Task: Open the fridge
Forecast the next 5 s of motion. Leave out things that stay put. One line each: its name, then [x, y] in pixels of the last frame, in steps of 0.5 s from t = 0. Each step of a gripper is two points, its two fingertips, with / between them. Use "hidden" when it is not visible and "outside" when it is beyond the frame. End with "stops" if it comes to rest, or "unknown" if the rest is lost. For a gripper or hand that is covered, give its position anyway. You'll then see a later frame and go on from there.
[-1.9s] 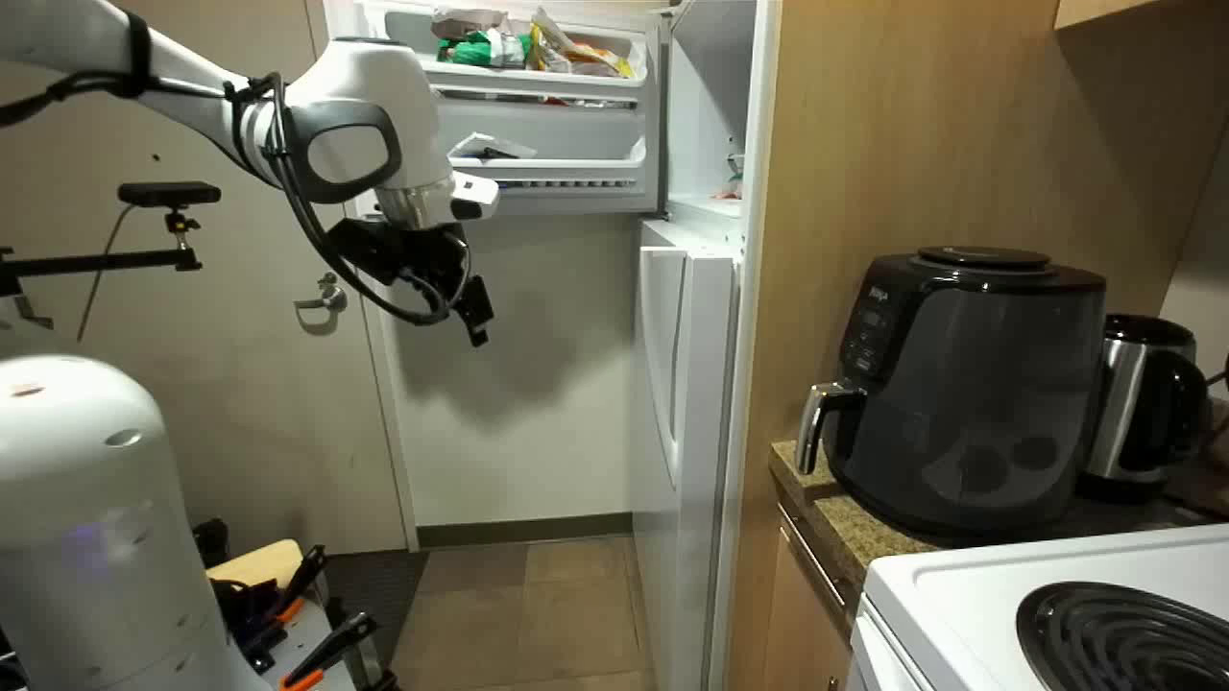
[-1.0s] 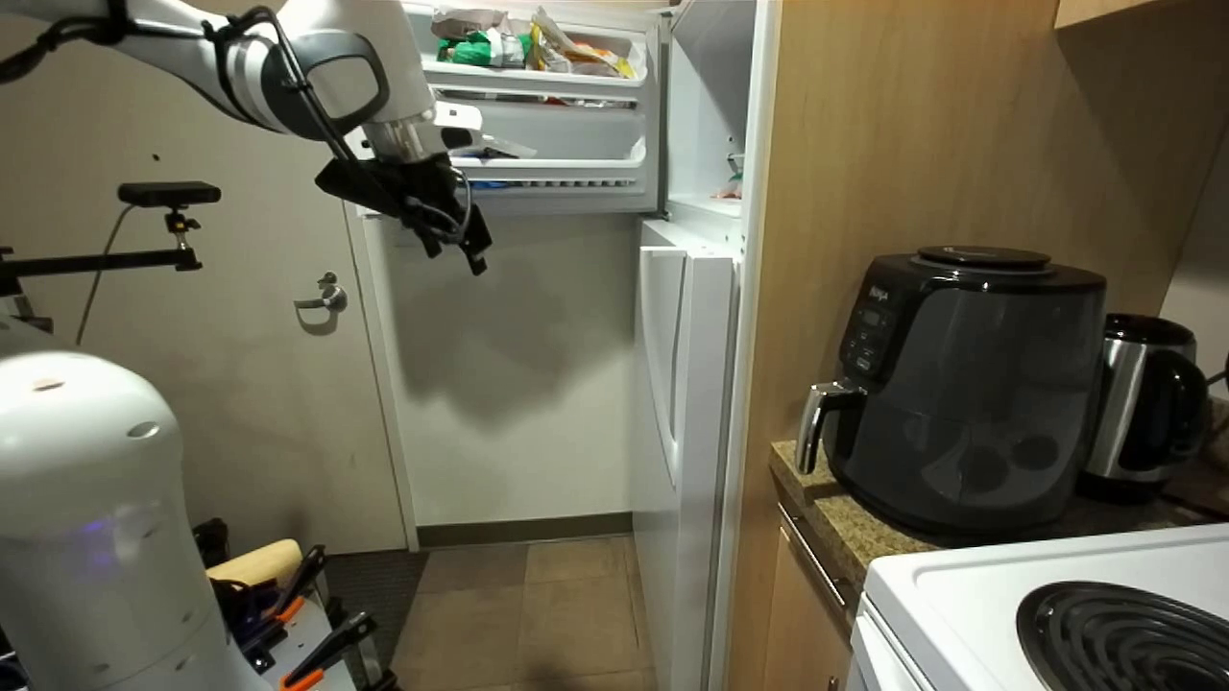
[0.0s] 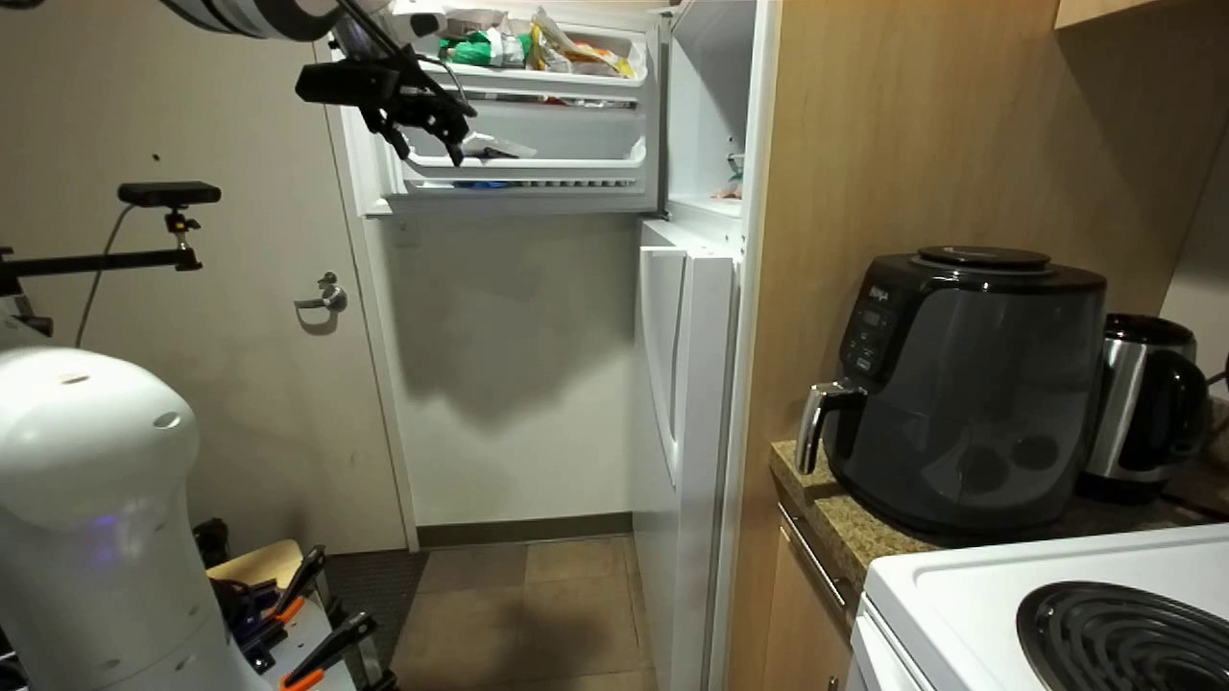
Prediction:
gripper: [458, 163]/[409, 158] [452, 132]/[401, 130] [447, 114]/[395, 114] [439, 110]/[387, 110] [439, 110]/[387, 110] [439, 110]/[387, 110] [458, 92]/[406, 96] [494, 98]/[441, 101] [491, 96]/[443, 98] [478, 87]/[433, 91] [438, 82]/[395, 87]

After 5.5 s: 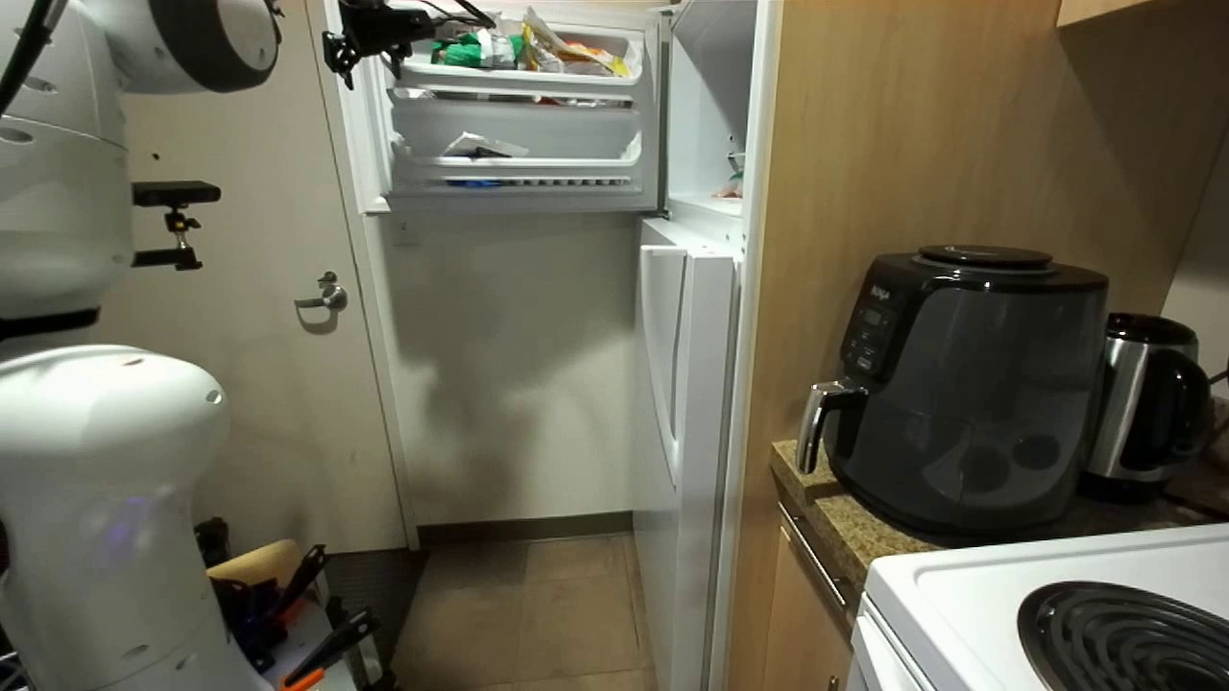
gripper: [395, 78]/[352, 88] [369, 81]/[326, 92] [363, 82]/[321, 94] [364, 82]/[322, 95] [370, 77]/[330, 92] [378, 79]/[339, 94] [380, 91]/[339, 103] [374, 77]/[325, 80] [352, 77]/[297, 68] [346, 89]/[288, 71] [346, 113]/[290, 91]

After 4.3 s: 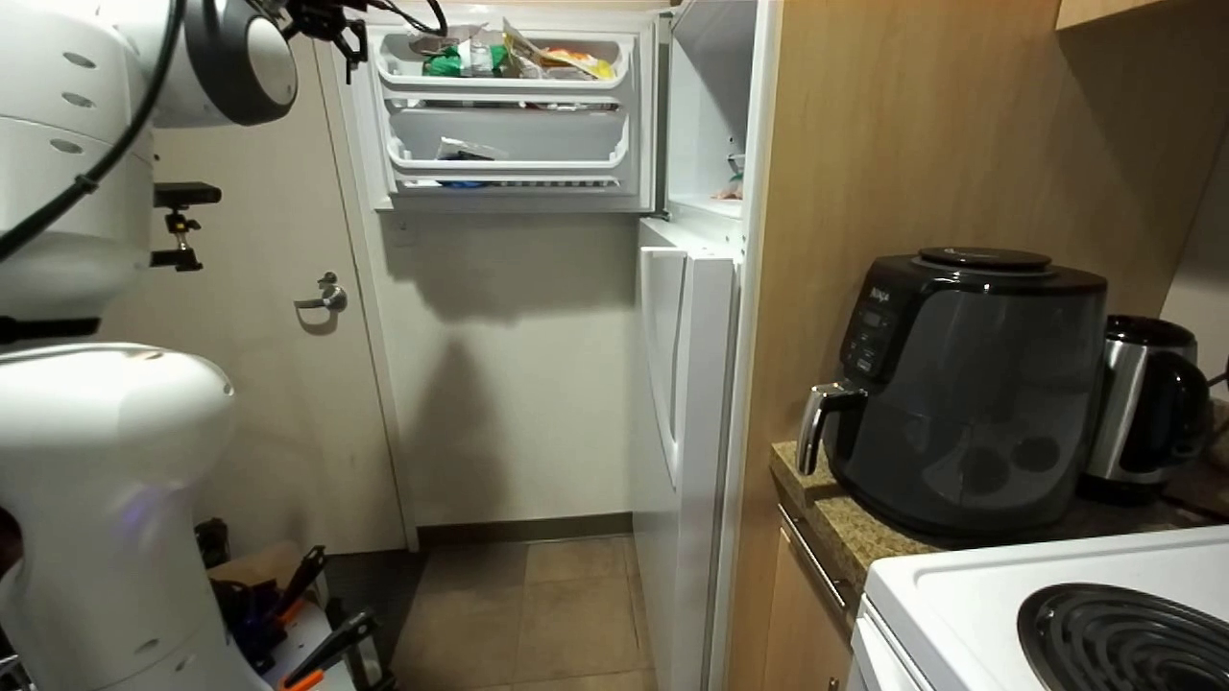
gripper: [347, 83]/[290, 68] [345, 101]/[289, 80] [349, 121]/[294, 98] [349, 135]/[296, 109] [316, 125]/[261, 93] [286, 118]/[227, 83] [277, 119]/[215, 87] [319, 142]/[253, 126] [353, 171]/[291, 165] [390, 189]/[334, 187] [428, 192]/[378, 190]

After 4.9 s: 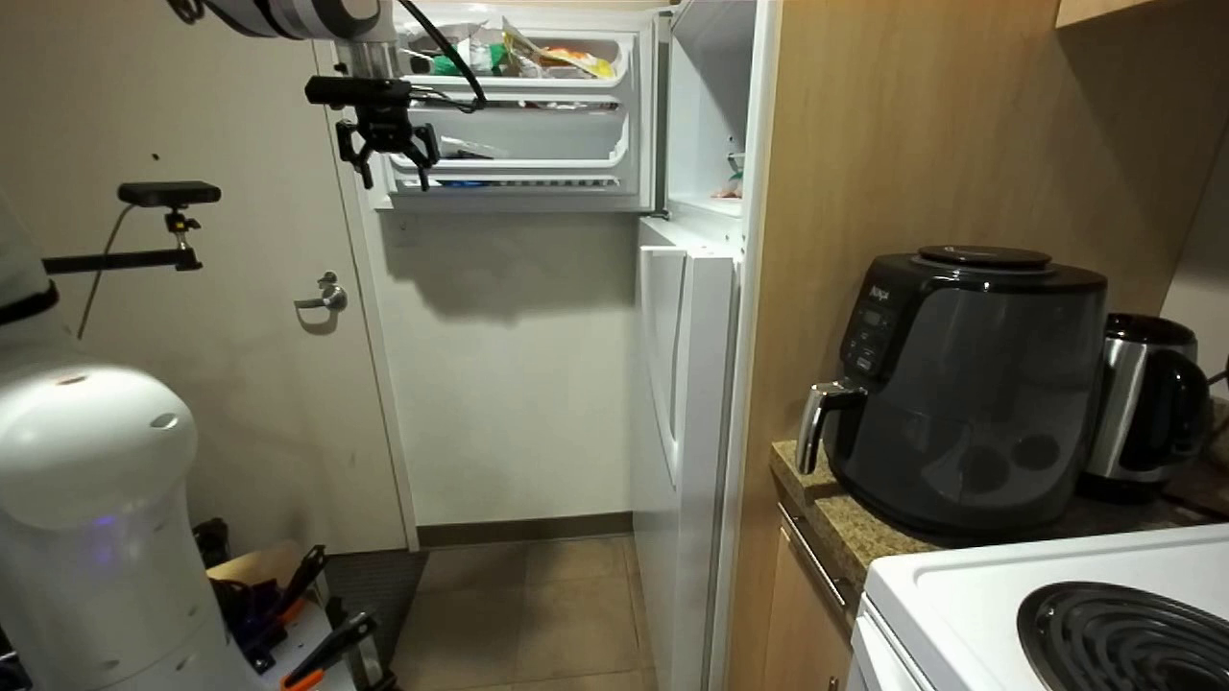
gripper: [425, 191]/[374, 189] [438, 197]/[391, 194] [462, 200]/[417, 197] [487, 220]/[444, 214] [502, 229]/[458, 222] [501, 228]/[457, 222] [504, 234]/[460, 227] [525, 268]/[481, 263] [567, 291]/[522, 290] [602, 302]/[554, 306] [641, 305]/[587, 313]

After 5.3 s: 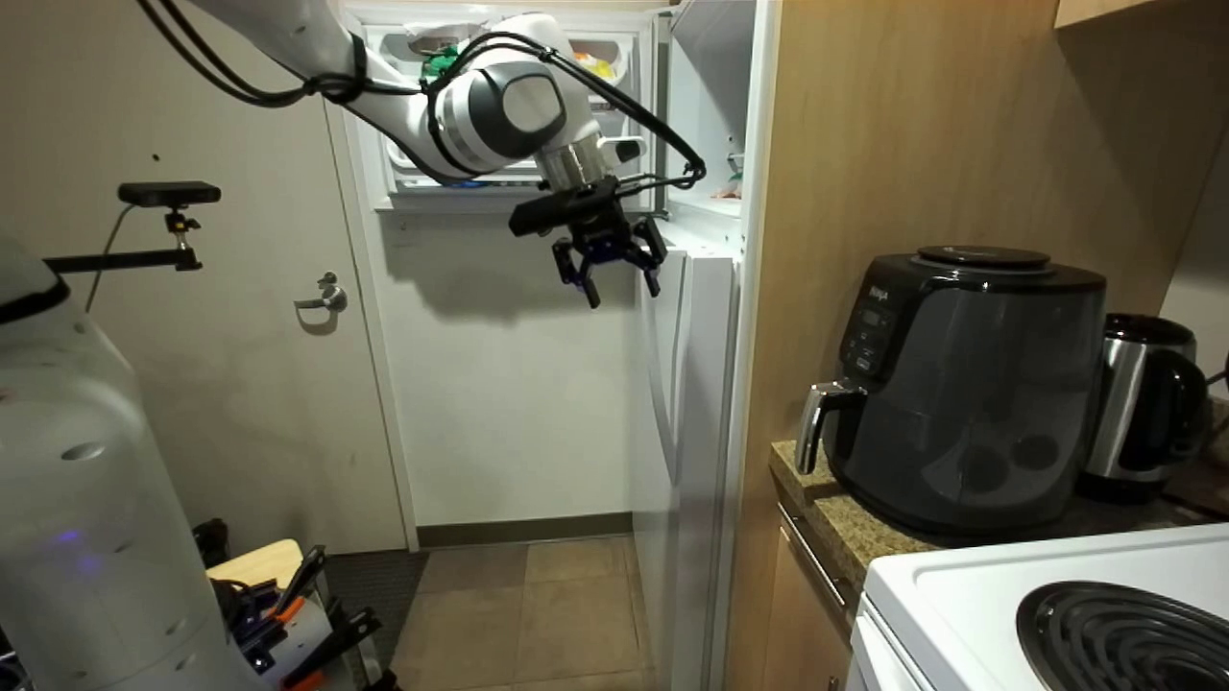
white fridge door: [674, 472] [674, 472] [674, 472] [674, 472] [674, 472] [674, 472] [674, 472] [674, 472] [672, 472] [669, 472] [644, 467]
gripper: [655, 295]/[600, 306] [646, 271]/[593, 281] [666, 278]/[612, 284] [680, 280]/[626, 283] [667, 286]/[615, 286] [672, 287]/[620, 286] [666, 279]/[615, 276] [656, 280]/[606, 274] [653, 280]/[603, 275] [649, 279]/[600, 277] [579, 285]/[529, 281]

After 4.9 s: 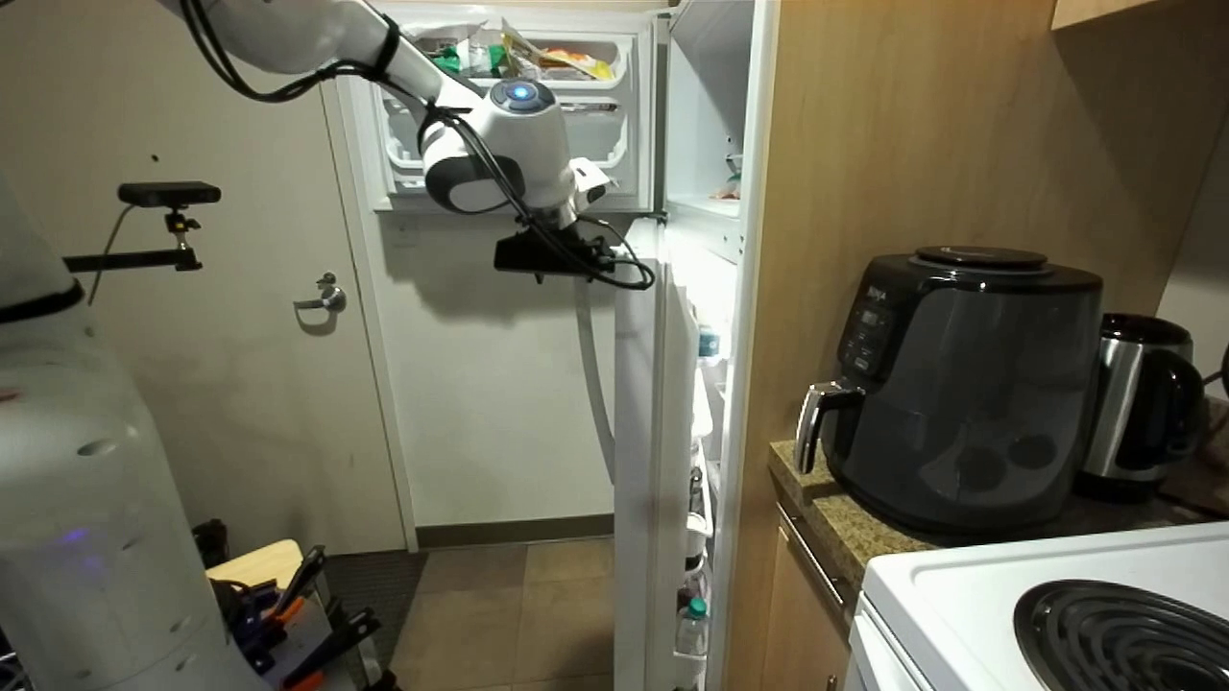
white fridge door: [653, 468] [588, 461] [582, 461] [594, 461] [620, 465] [661, 468] [665, 470] stops
gripper: [593, 284]/[544, 280] [497, 290]/[447, 289] [459, 294]/[405, 298] [415, 272]/[354, 278] [484, 270]/[427, 281] [598, 287]/[543, 299] [671, 298]/[619, 305] [660, 280]/[613, 280] [650, 289]/[603, 288] stops

